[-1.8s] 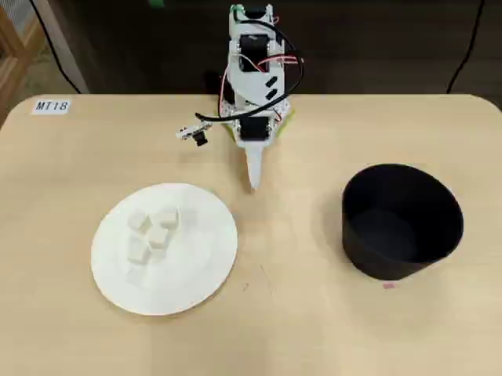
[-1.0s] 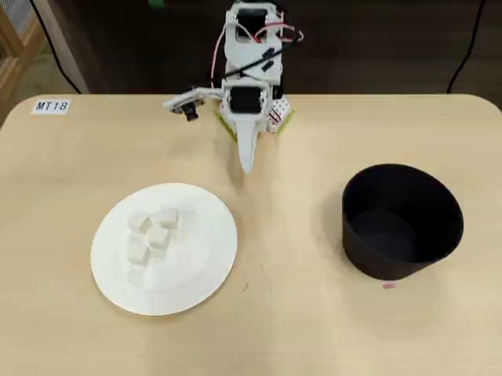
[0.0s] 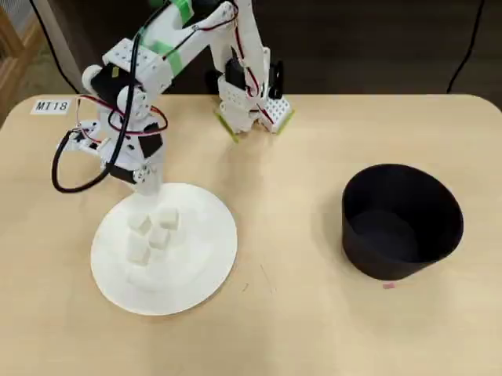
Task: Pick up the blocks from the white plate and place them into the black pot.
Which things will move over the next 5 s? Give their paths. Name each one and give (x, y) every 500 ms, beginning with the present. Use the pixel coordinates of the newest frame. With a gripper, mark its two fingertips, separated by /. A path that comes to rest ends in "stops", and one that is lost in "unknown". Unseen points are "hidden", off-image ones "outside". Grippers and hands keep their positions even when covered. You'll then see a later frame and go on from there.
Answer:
white cube block: (140, 223) (140, 223) (140, 223) (137, 224) (285, 186) (386, 172) (400, 207) (393, 239) (393, 234) (393, 230) (393, 230)
gripper: (155, 189)/(154, 190) (148, 194)/(126, 223) (148, 213)/(127, 243) (142, 224)/(134, 233) (196, 200)/(192, 207) (406, 164)/(416, 164) (395, 196)/(408, 197) (361, 192)/(361, 193) (181, 190)/(181, 190) (138, 220)/(138, 220) (144, 227)/(130, 261)

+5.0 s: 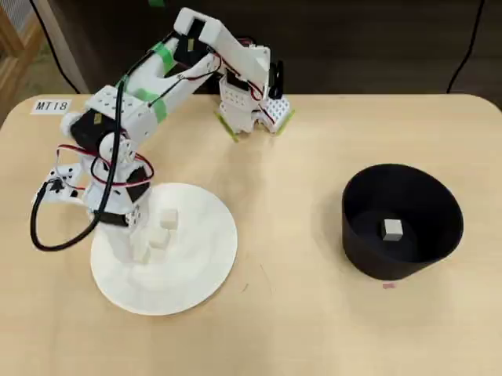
white cube block: (139, 252) (140, 253) (138, 253) (188, 237) (369, 173) (401, 172) (387, 204) (373, 237) stops
gripper: (144, 227)/(130, 261) (144, 238)/(131, 274) (147, 245)/(143, 257) (138, 246)/(132, 257) (359, 173)/(369, 177) (399, 170)/(411, 173) (390, 184)/(414, 190) (350, 190)/(350, 190) (209, 204)/(209, 204) (193, 195)/(193, 195) (176, 190)/(152, 187)

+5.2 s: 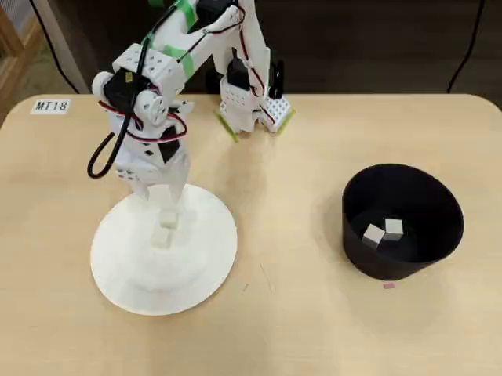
white cube block: (373, 237) (373, 237) (373, 237) (373, 237) (373, 237) (373, 237) (373, 237) (373, 237) (364, 224) stops
white cube block: (162, 237) (162, 237) (162, 237) (164, 237) (116, 271) (269, 214) (369, 166) (389, 176) (405, 235) (410, 244) (410, 244)
gripper: (180, 193)/(155, 191) (183, 214)/(153, 215) (180, 227)/(153, 228) (175, 232)/(162, 232) (121, 263)/(105, 267) (256, 210)/(257, 213) (389, 131)/(399, 124) (383, 174)/(393, 172) (374, 186)/(406, 186) (232, 174)/(232, 174) (203, 173)/(202, 173)

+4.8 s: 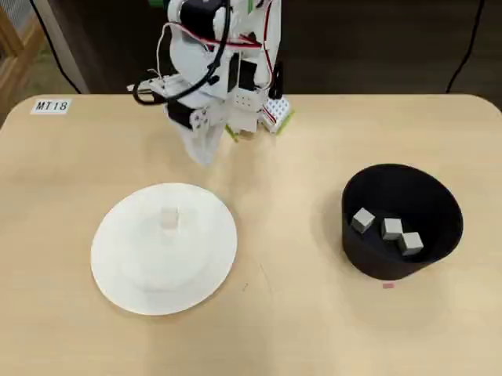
white cube block: (169, 219) (169, 219) (169, 219) (169, 219) (172, 219) (146, 242) (262, 212) (417, 168) (401, 223) (385, 255) (375, 254)
gripper: (203, 165)/(203, 165) (193, 183)/(193, 183) (185, 188)/(156, 197) (188, 195)/(157, 206) (185, 207)/(172, 211) (154, 235)/(141, 240) (240, 197)/(236, 197) (409, 170)/(420, 165) (399, 182)/(427, 171) (328, 189)/(328, 189) (264, 170)/(264, 170)

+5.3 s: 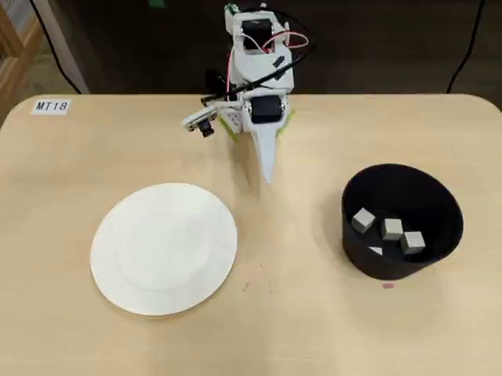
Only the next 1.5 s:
gripper: (266, 180)/(266, 180) (263, 191)/(263, 191) stops

